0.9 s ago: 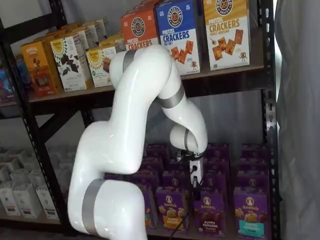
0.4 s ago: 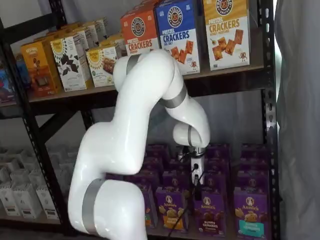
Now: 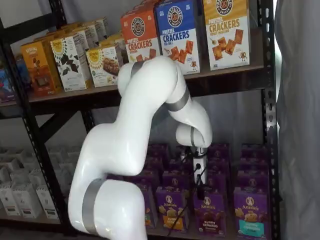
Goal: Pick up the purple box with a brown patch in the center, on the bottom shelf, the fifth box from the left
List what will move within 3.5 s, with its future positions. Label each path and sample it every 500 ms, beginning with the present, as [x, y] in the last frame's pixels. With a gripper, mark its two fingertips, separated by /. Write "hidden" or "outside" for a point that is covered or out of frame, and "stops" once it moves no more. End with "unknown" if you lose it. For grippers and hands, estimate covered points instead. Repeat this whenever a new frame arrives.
purple Annie's box with brown patch: [210, 212] [210, 212] [210, 212] [210, 212] [210, 212] [210, 212] [209, 214] [202, 219]
gripper: [201, 197]/[203, 183] [204, 203]/[206, 189] [205, 206]/[207, 191] [205, 205]/[206, 194] [205, 204]/[206, 194] [205, 203]/[206, 196] [204, 203]/[205, 197] [198, 209]/[199, 203]

